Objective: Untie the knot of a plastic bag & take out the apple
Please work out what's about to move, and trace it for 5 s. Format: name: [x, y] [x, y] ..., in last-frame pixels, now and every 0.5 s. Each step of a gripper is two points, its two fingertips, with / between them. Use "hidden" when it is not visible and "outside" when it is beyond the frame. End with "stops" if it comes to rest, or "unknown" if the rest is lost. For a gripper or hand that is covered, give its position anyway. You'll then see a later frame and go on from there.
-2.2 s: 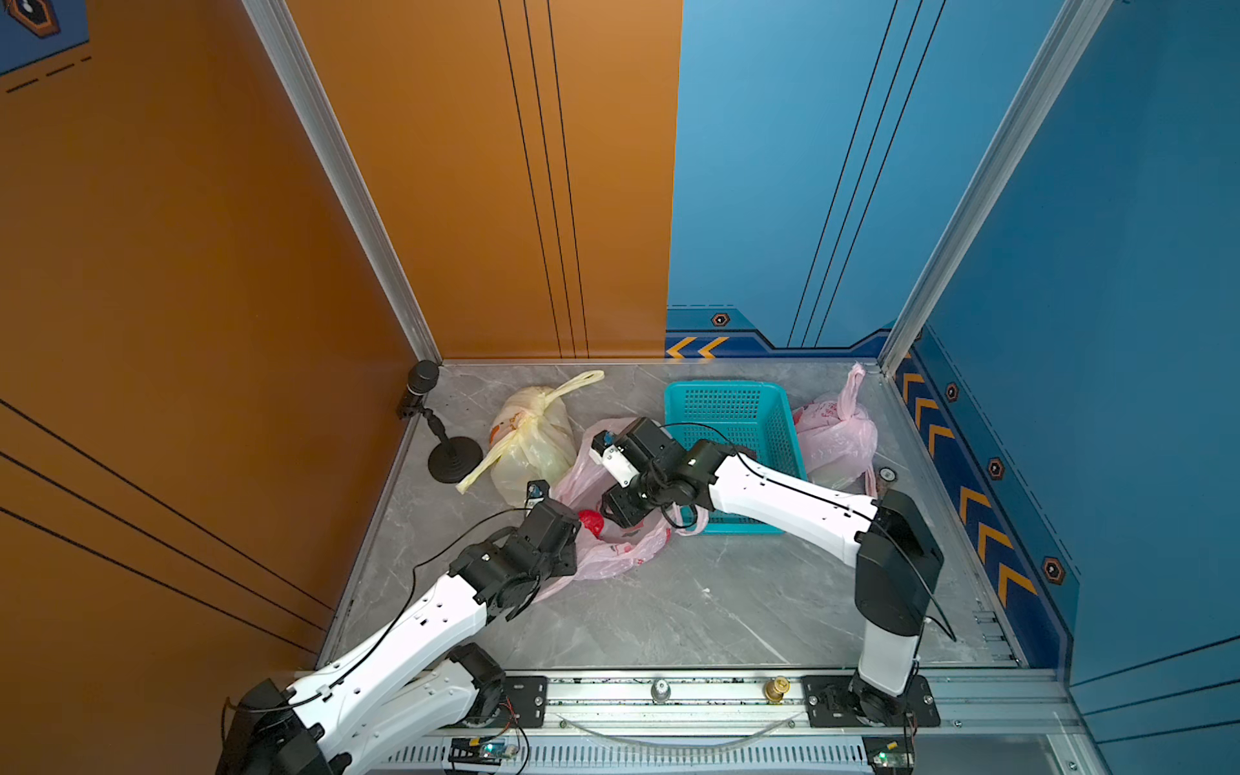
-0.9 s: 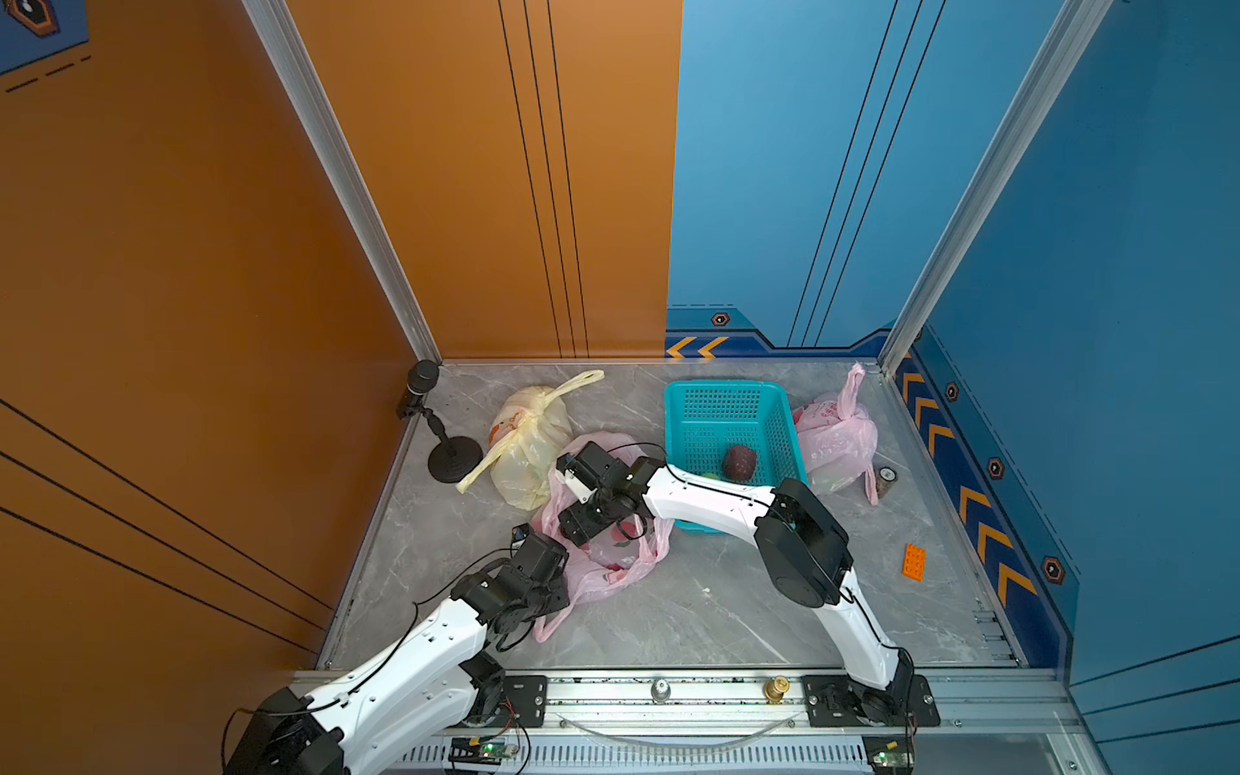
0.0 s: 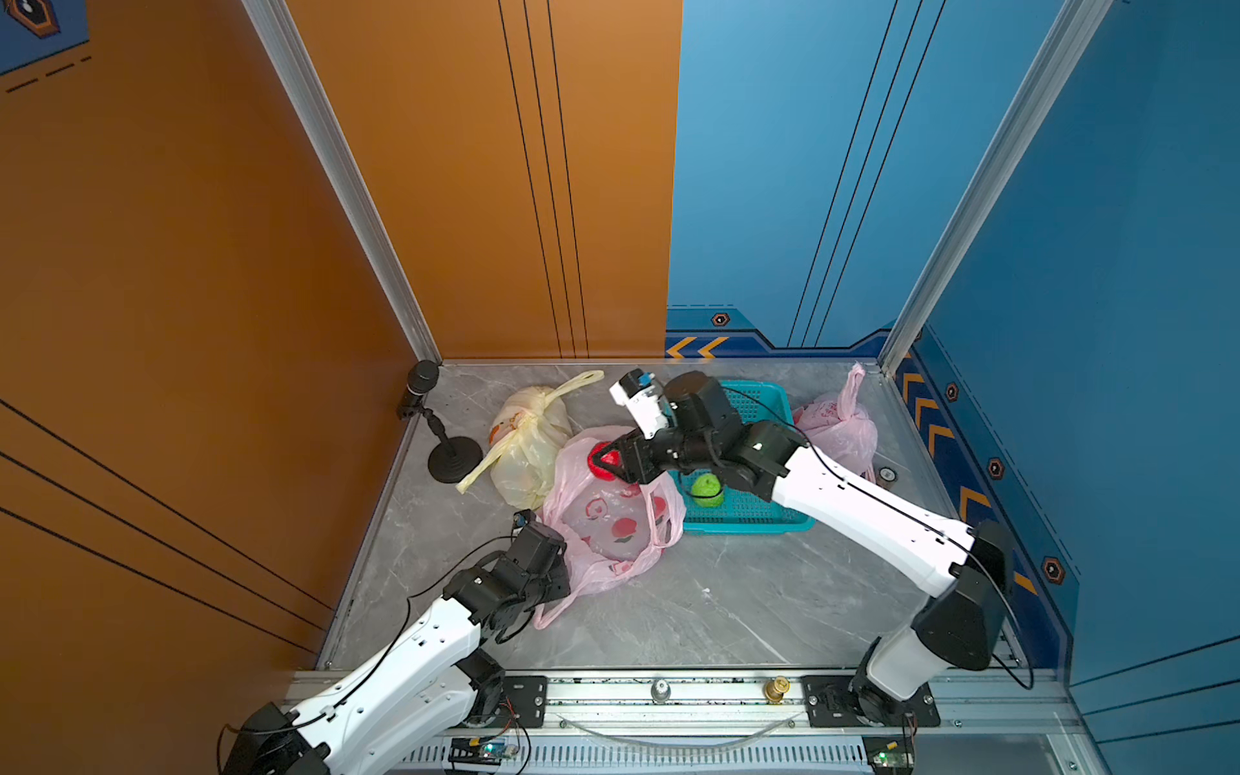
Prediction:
open pink plastic bag: [610, 512] [610, 506] [612, 508] [614, 508] [614, 506] [621, 490] [628, 490] [623, 503] stops
red apple: [604, 461] [732, 432] [759, 486] [756, 491] [757, 493] [761, 492] [761, 492] hidden hidden hidden hidden
robot's left gripper: [547, 576]/[565, 571] [540, 564]/[572, 556] [526, 546]/[565, 539] [507, 533]/[549, 523] [543, 541]/[559, 538] [580, 486]/[580, 486] [613, 482]/[613, 482] [587, 528]/[587, 528] stops
robot's right gripper: [597, 457]/[616, 446] [724, 428]/[747, 426] [745, 479]/[769, 476] [735, 486]/[772, 481] [733, 463]/[771, 459] [697, 469]/[731, 461] [666, 473]/[697, 460] [616, 512]/[642, 492] [616, 500]/[643, 482] [624, 488]/[650, 470] [629, 498]/[657, 479]

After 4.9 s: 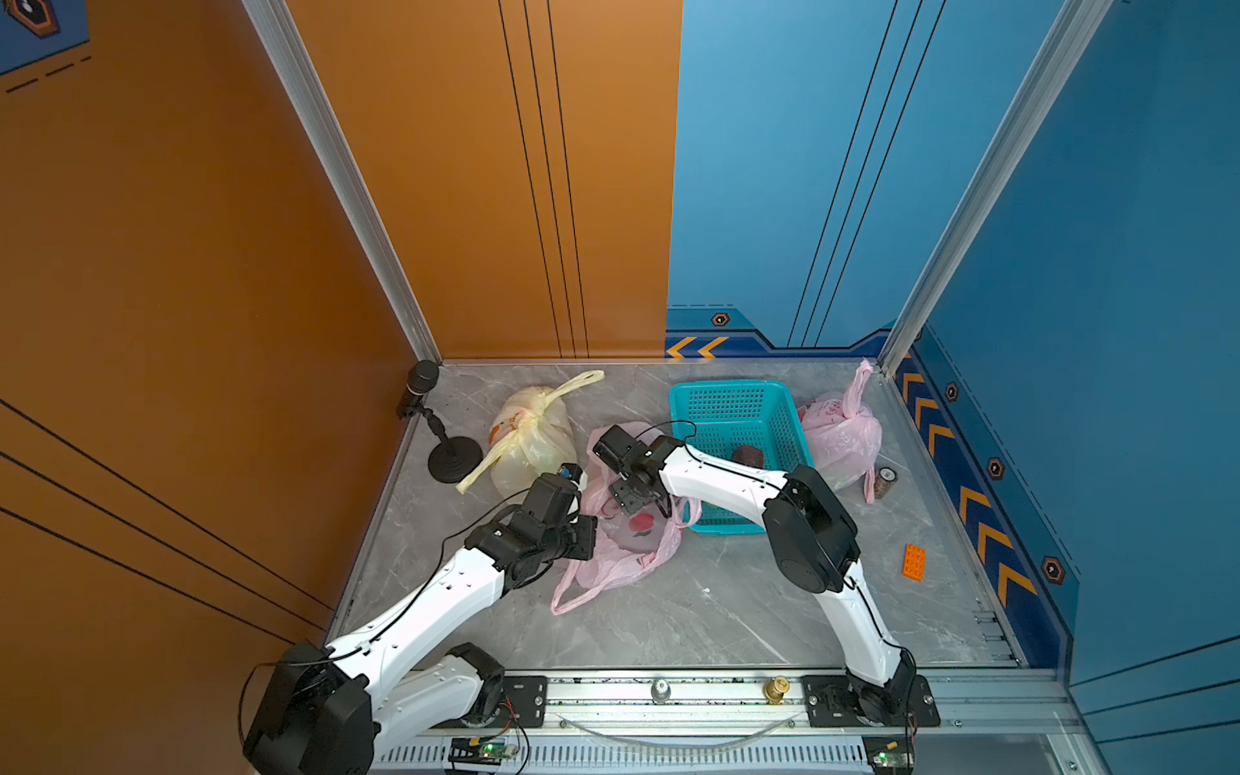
open pink plastic bag: [624, 512] [624, 512] [625, 508] [628, 502] [624, 503] [622, 504] [619, 501] [618, 498] [629, 523] [625, 540] [622, 540]
red apple: hidden hidden hidden [713, 426] [723, 451] [715, 459] [710, 463] [706, 463] hidden hidden hidden
pinkish-red apple: hidden hidden hidden [641, 459] [641, 459] [641, 459] [638, 459] [634, 458] [635, 496] [643, 526] hidden
robot's left gripper: [591, 529]/[591, 529] [592, 528]/[592, 528] [589, 518]/[592, 518] [572, 517]/[598, 519] [567, 469]/[604, 476] [585, 421]/[626, 434] [593, 422]/[630, 438] [616, 433]/[616, 433] [629, 450]/[629, 450] [622, 466]/[622, 466] [612, 467]/[613, 467]
robot's right gripper: [628, 498]/[656, 479] [633, 497]/[651, 484] [622, 475]/[640, 464] [724, 431]/[746, 429] [710, 445]/[731, 441] [704, 457]/[732, 452] [711, 434]/[742, 429] [702, 453]/[733, 447] [693, 446]/[723, 438] [647, 507]/[670, 485] [622, 523]/[649, 500]

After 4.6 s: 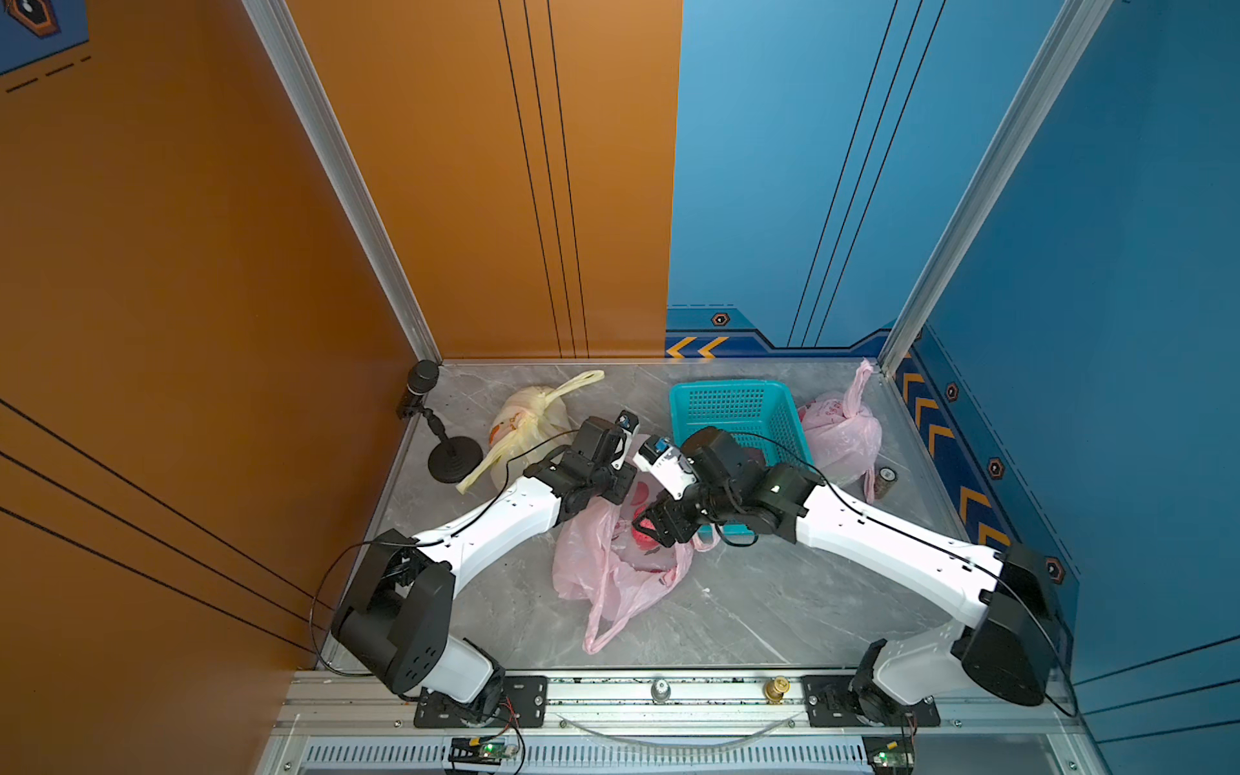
open pink plastic bag: [624, 542] [621, 540] [620, 538] [622, 535] [622, 533] [625, 531] [618, 508] [611, 510] [608, 517] [608, 517] [618, 503]
pinkish-red apple: [645, 531] hidden hidden hidden hidden [655, 446] [706, 435] [719, 440] [716, 444] hidden hidden
robot's left gripper: [621, 467]/[621, 467] [610, 467]/[610, 467] [608, 481]/[608, 481] [609, 477]/[609, 477] [609, 476]/[609, 476] [607, 473]/[607, 473] [607, 441]/[607, 441] [594, 440]/[594, 440] [592, 455]/[592, 455] [605, 459]/[605, 459] [611, 456]/[621, 458]
robot's right gripper: [635, 525]/[658, 501] [621, 521]/[649, 498] [621, 518]/[651, 498] [623, 521]/[654, 502] [630, 520]/[650, 508] [631, 470]/[650, 461] [712, 423]/[734, 423] [710, 438]/[733, 437] [705, 439]/[734, 441] [653, 460]/[672, 448] [649, 463]/[650, 463]

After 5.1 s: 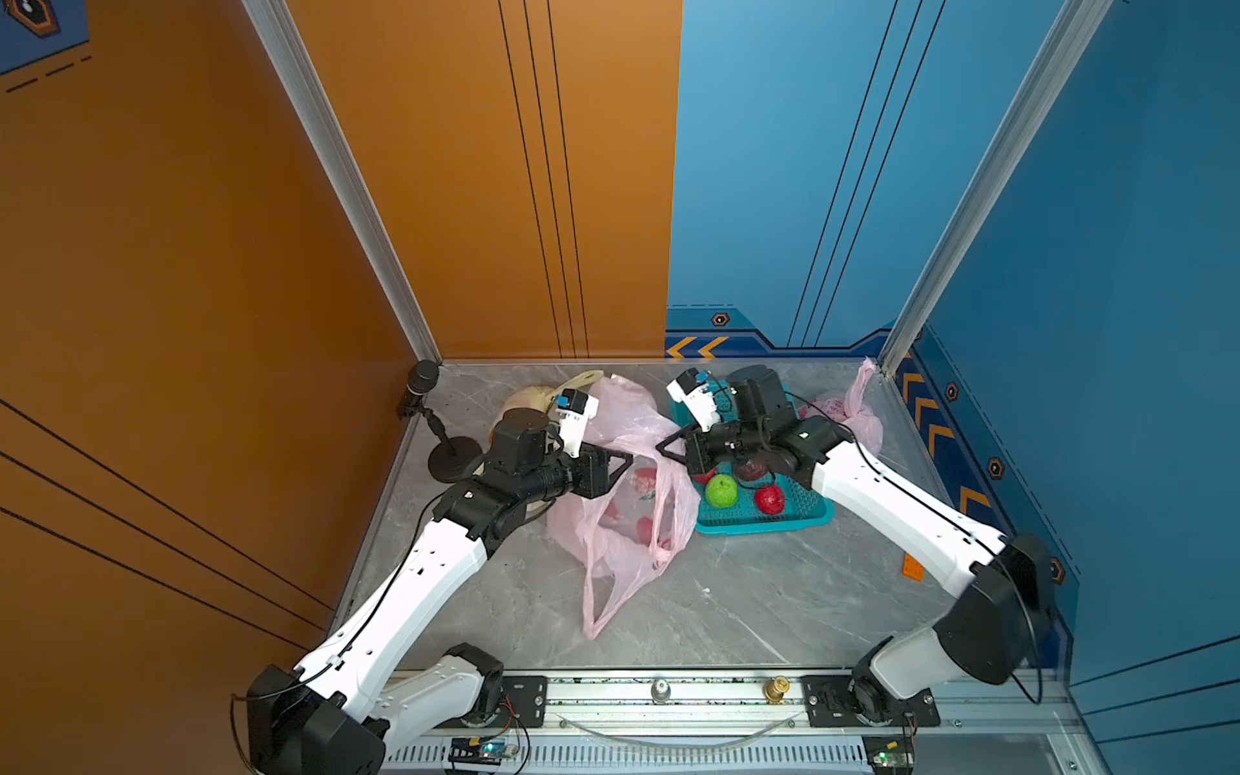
open pink plastic bag: [626, 492] [845, 333] [978, 403] [958, 456] [936, 504] [915, 551] stops
knotted pink plastic bag: [841, 436] [841, 436] [841, 436] [841, 436] [839, 439] [837, 443] [832, 447] [831, 448] [831, 448] [831, 446] [791, 405]
teal plastic basket: [750, 455] [750, 455] [750, 455] [750, 455] [738, 462] [724, 471] [701, 470] [680, 460] [682, 449] stops
red apple: [769, 500] [769, 500] [769, 500] [769, 500] [756, 514] [740, 531] [727, 530] [714, 513] [716, 500] stops
red apple: [703, 469] [703, 469] [703, 469] [703, 469] [697, 469] [689, 469] [668, 469] [643, 463] [647, 455] stops
pinkish-red apple: hidden [715, 444] [715, 444] [715, 444] [713, 447] [710, 451] [684, 448] [658, 440] [659, 430] stops
green apple: [721, 492] [721, 492] [721, 492] [721, 492] [708, 495] [693, 499] [671, 500] [654, 492] [656, 482] stops
dark brown fruit: [750, 463] [750, 463] [750, 463] [750, 463] [744, 473] [736, 486] [713, 479] [692, 466] [692, 454] stops
robot's left gripper: [613, 454]/[633, 460] [626, 442]/[655, 461] [638, 454]/[669, 460] [655, 446]/[686, 451] [672, 453]/[689, 457] [662, 464]/[671, 465] [641, 472]/[645, 472] [610, 467]/[615, 466] [613, 456]/[632, 454] [597, 445]/[623, 444] [540, 448]/[570, 445]
robot's right gripper: [659, 448]/[660, 448] [891, 353]/[892, 353] [1028, 436]/[1030, 436] [1012, 505]/[1024, 511] [1026, 443]/[1073, 477] [806, 400]/[833, 407] [752, 412]/[782, 414] [811, 404]/[851, 408] [842, 410]/[886, 419] [853, 427]/[854, 427] [808, 364]/[809, 364]

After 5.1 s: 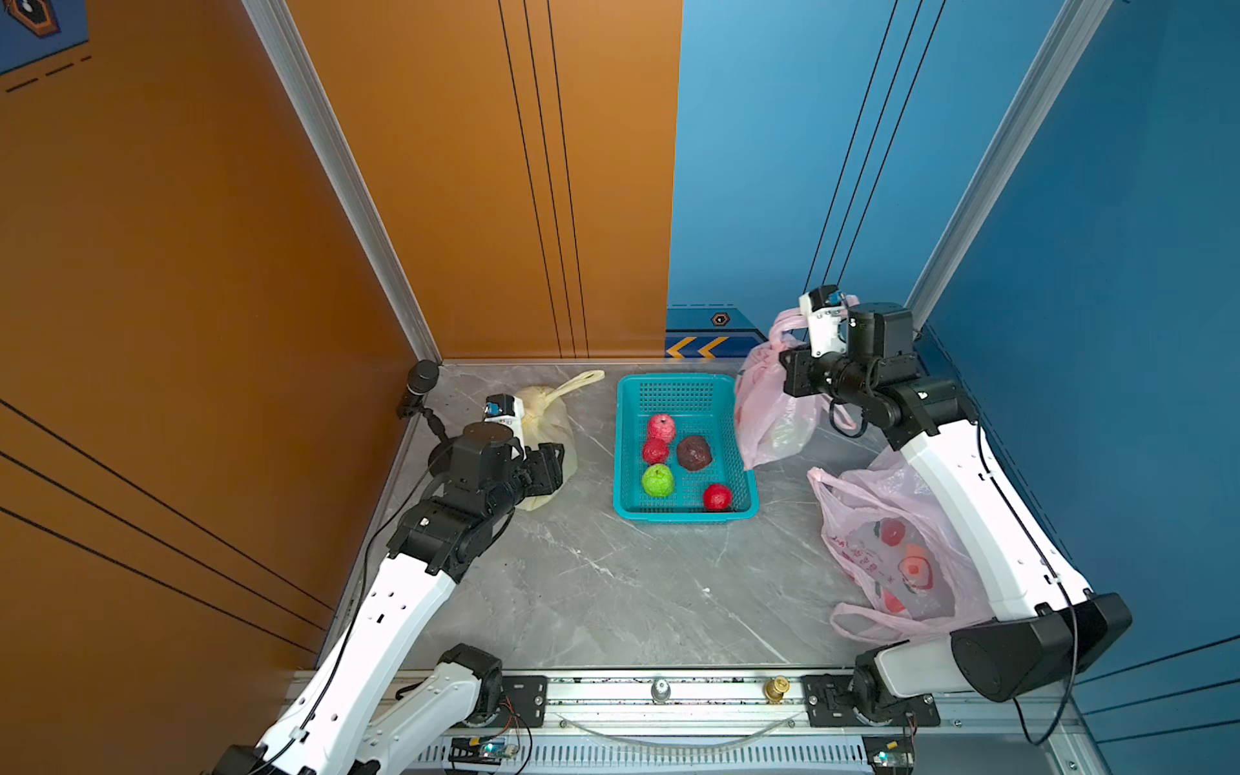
knotted pink plastic bag: [781, 395] [632, 477] [589, 546] [595, 560] [597, 566] stops
robot's left gripper: [532, 453]/[563, 449] [510, 467]/[543, 461] [508, 488]/[542, 481] [527, 526]/[559, 518] [555, 536]/[583, 535] [569, 538]/[593, 539] [584, 540]/[601, 542] [585, 544]/[589, 545] [576, 543]/[594, 544] [575, 541]/[589, 542] [583, 543]/[583, 543]
robot's right gripper: [779, 357]/[780, 357] [634, 435]/[634, 434] [578, 542]/[579, 541] [617, 577]/[626, 554] [598, 546]/[610, 525] [605, 565]/[618, 546] [607, 562]/[623, 539] [613, 569]/[617, 564] [611, 565]/[611, 564] [605, 561]/[606, 560] [605, 556]/[606, 555]

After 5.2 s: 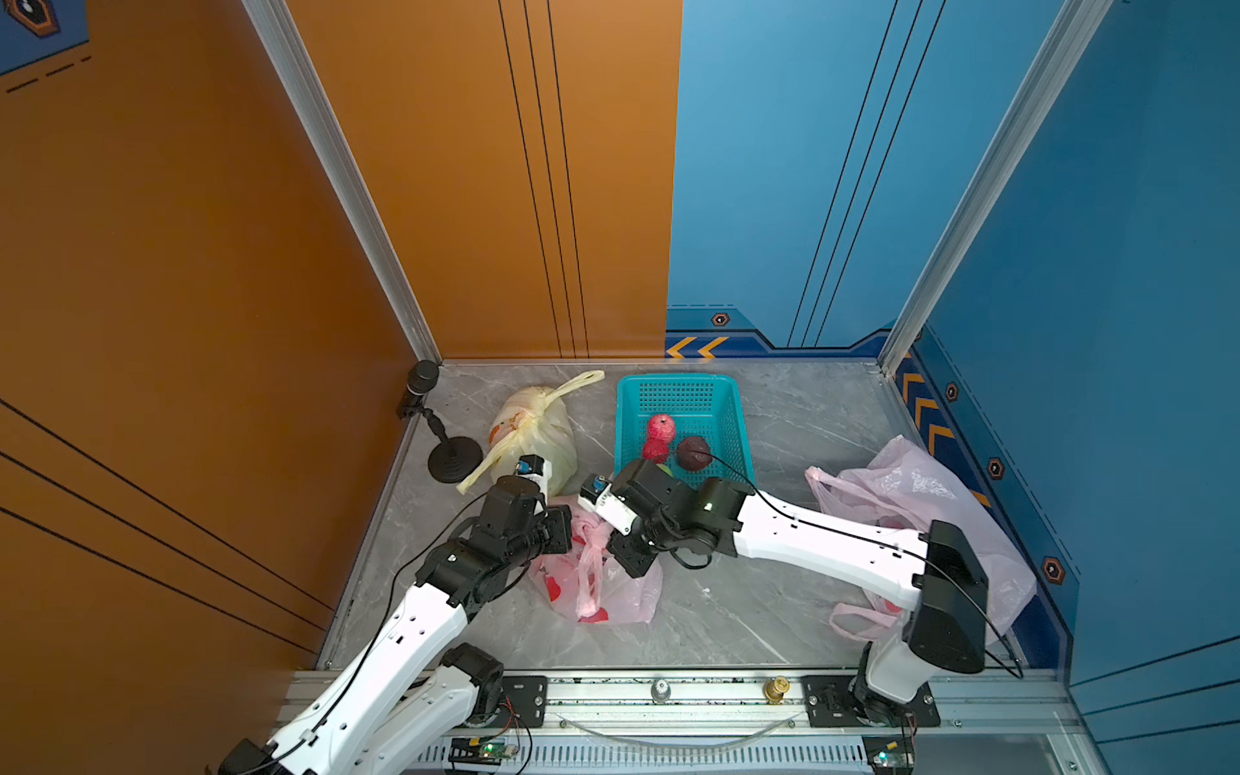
knotted pink plastic bag: [597, 566] [606, 572] [608, 570] [604, 561] [592, 537] [595, 537] [597, 537] [599, 537] [594, 542] [582, 547] [580, 552]
robot's left gripper: [569, 514]/[569, 514] [540, 478]/[544, 477] [576, 534]/[601, 538] [588, 520]/[588, 520] [542, 475]/[542, 475] [538, 475]/[538, 475] [559, 470]/[559, 470] [557, 473]/[558, 473] [555, 478]/[555, 478] [543, 473]/[548, 471] [536, 472]/[554, 466]
robot's right gripper: [610, 548]/[610, 547] [640, 559]/[641, 558] [625, 545]/[626, 544] [623, 545]/[623, 544] [641, 547]/[641, 546] [649, 544]/[654, 537] [574, 532]/[591, 499] [601, 530]/[601, 528] [638, 532]/[639, 531] [593, 601]/[593, 595] [635, 591]/[632, 561]

